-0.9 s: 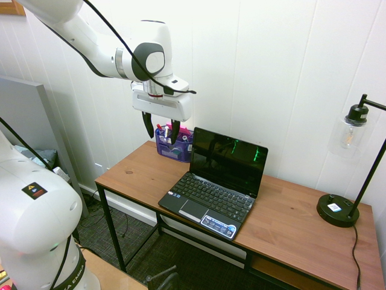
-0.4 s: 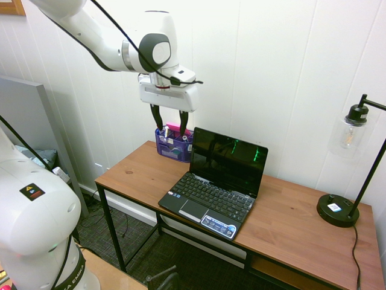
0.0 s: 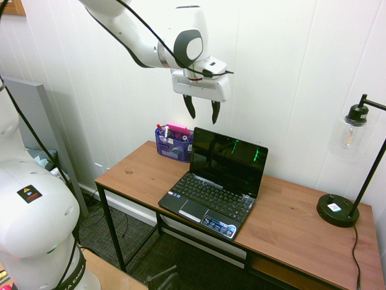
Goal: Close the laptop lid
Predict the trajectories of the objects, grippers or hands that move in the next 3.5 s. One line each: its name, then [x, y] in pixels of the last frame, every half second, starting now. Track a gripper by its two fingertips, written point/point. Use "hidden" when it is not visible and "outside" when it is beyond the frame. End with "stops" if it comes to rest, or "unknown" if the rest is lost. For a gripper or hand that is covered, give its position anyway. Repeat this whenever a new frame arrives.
black laptop: [217, 182] [217, 182] [217, 182] [217, 182] [217, 182] [216, 183] [212, 190] [208, 201]
gripper: [214, 122]/[195, 117] [237, 126]/[219, 121] [240, 134]/[224, 128] [233, 138]/[229, 136] [231, 140]/[231, 140] [225, 142]/[225, 142] [219, 159]/[219, 159] [208, 178]/[208, 178]

